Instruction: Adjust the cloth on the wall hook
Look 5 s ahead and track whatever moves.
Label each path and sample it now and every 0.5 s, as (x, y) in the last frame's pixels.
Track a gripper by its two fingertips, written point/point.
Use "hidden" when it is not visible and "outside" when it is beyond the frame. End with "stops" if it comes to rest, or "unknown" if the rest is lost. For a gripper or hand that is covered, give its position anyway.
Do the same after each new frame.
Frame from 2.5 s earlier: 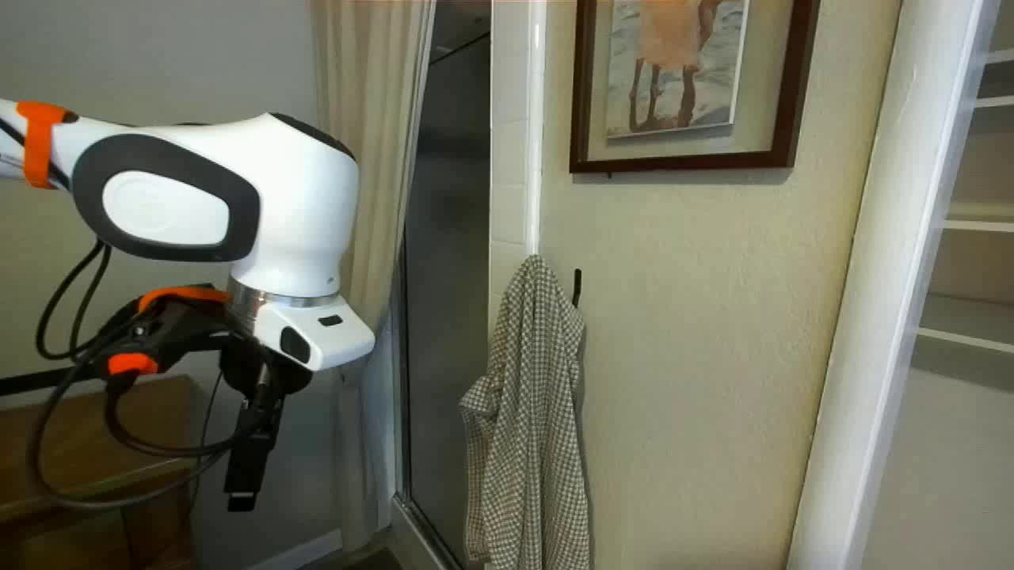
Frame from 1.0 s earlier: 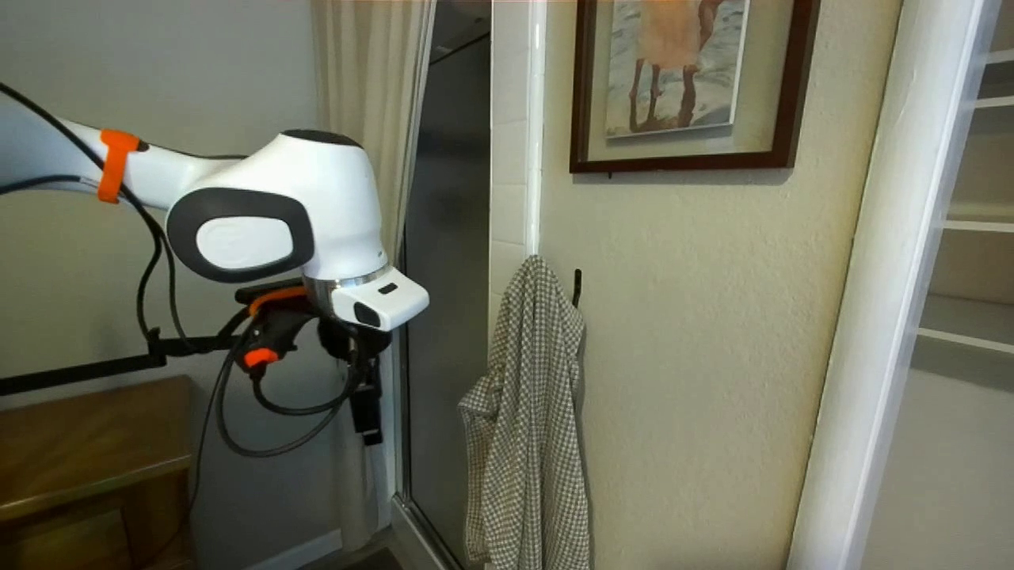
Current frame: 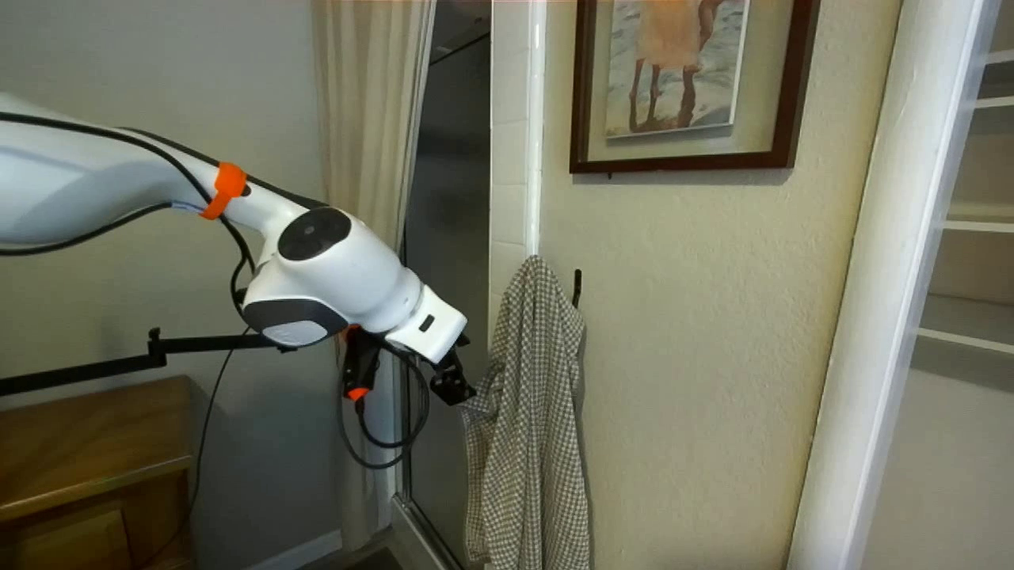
gripper: (470, 394)/(465, 346) (468, 387)/(455, 341) (470, 395)/(458, 349) (482, 404)/(468, 358) (485, 396)/(475, 365) (489, 396)/(478, 363) (495, 395)/(484, 367) (498, 392)/(495, 385) (505, 370)/(504, 368) (523, 317)/(522, 315) (532, 288)/(531, 287)

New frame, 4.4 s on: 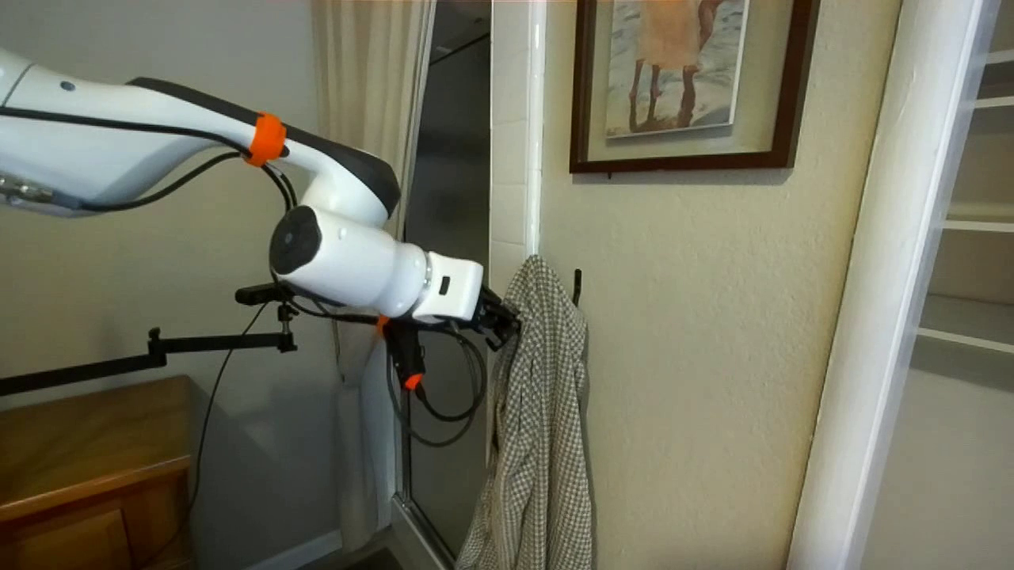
checkered shirt: (535, 432) (525, 429) (539, 428) (536, 427) (533, 422) (539, 413) (539, 408) (537, 411) (535, 415) (536, 414) (539, 406)
gripper: (521, 327)/(520, 326) (530, 291)/(529, 289) (538, 283)/(537, 282) (538, 284)/(537, 283) (540, 282)/(539, 282) (543, 225)/(541, 224) (550, 218)/(548, 218) (567, 244)/(565, 244) (561, 264)/(559, 264) (566, 262)/(553, 260) (576, 219)/(538, 222)

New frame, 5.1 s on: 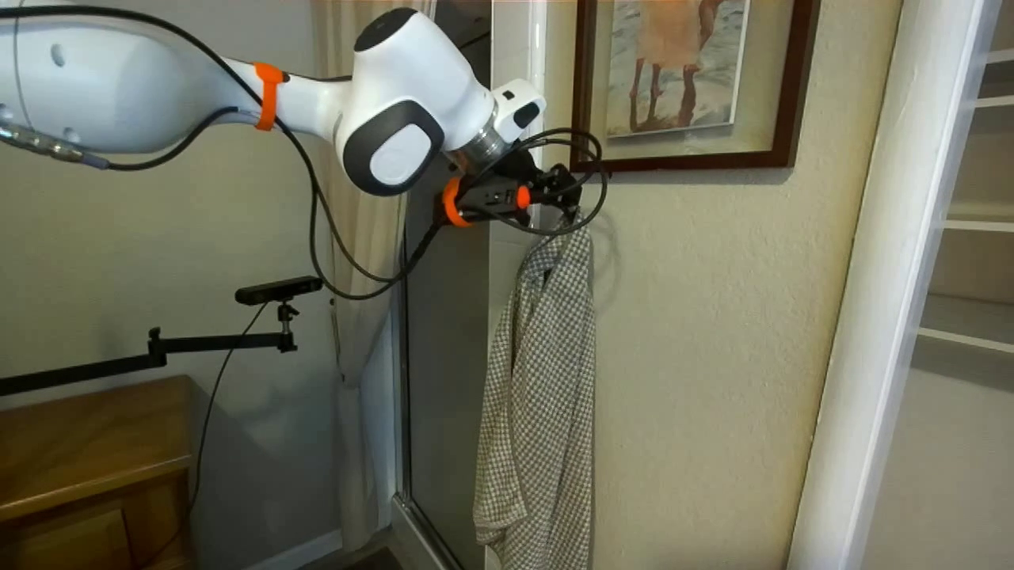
checkered shirt: (540, 404) (545, 409) (540, 421) (538, 422) (537, 426) (537, 426) (537, 426) (537, 425) (532, 418) (527, 410) (526, 406)
gripper: (574, 219)/(531, 224) (546, 235)/(499, 232) (535, 252)/(489, 244) (525, 271)/(481, 258) (530, 300)/(492, 277) (540, 314)/(513, 277) (527, 319)/(508, 276) (521, 315)/(506, 281) (513, 301)/(508, 290) (506, 267)/(505, 265) (514, 254)/(512, 252)

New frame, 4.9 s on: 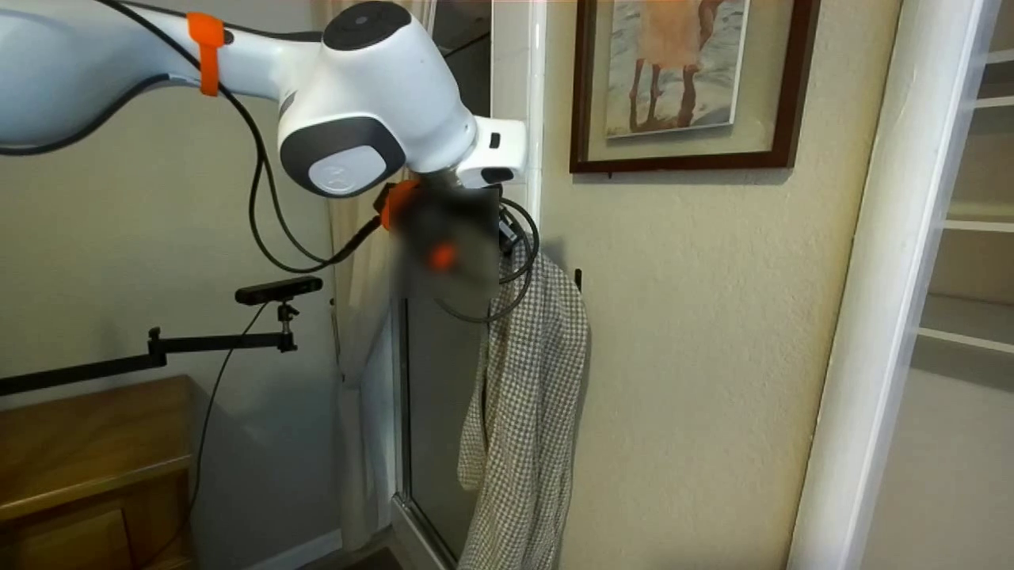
checkered shirt: (523, 407) (535, 405) (535, 404) (540, 393) (551, 386) (555, 391) (548, 392) (547, 398) (545, 413) (543, 430) (542, 445)
gripper: (511, 253)/(509, 252) (531, 260)/(528, 259) (534, 255)/(531, 255) (557, 227)/(554, 227) (583, 202)/(579, 203) (586, 229)/(583, 229) (560, 243)/(557, 243) (548, 251)/(545, 251) (546, 262)/(532, 258) (547, 244)/(512, 236) (526, 229)/(484, 220)

